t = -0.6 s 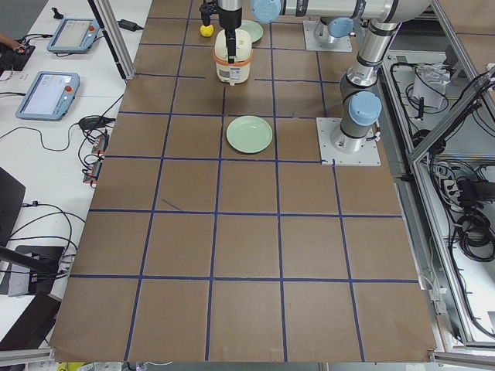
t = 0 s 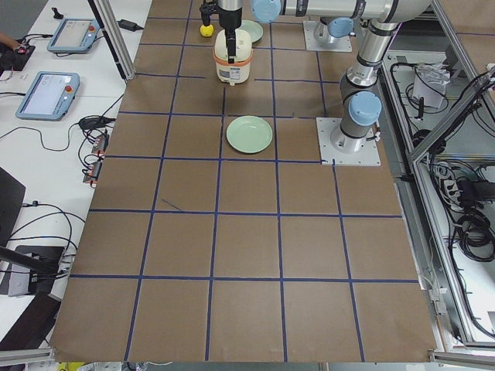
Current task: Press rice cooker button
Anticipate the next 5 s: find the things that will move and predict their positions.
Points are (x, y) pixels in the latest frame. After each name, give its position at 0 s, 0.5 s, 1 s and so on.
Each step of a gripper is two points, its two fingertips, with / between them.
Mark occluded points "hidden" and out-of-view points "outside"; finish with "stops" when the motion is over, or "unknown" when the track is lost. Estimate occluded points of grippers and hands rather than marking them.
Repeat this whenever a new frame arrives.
robot's right gripper: outside outside outside outside (235, 12)/(235, 11) (234, 22)/(234, 21) (234, 27)/(234, 26) (233, 29)/(234, 28) (233, 31)/(233, 30) stops

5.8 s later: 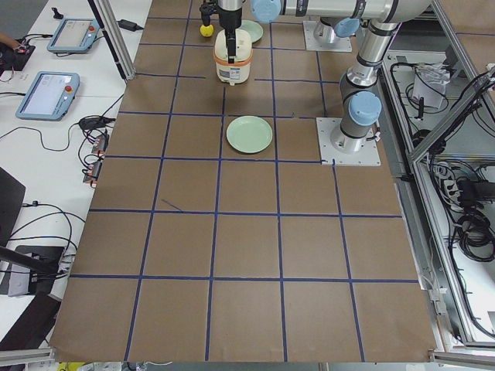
robot's right gripper: (233, 33)/(233, 33) (231, 29)/(231, 28) (229, 10)/(229, 8) outside outside outside stops

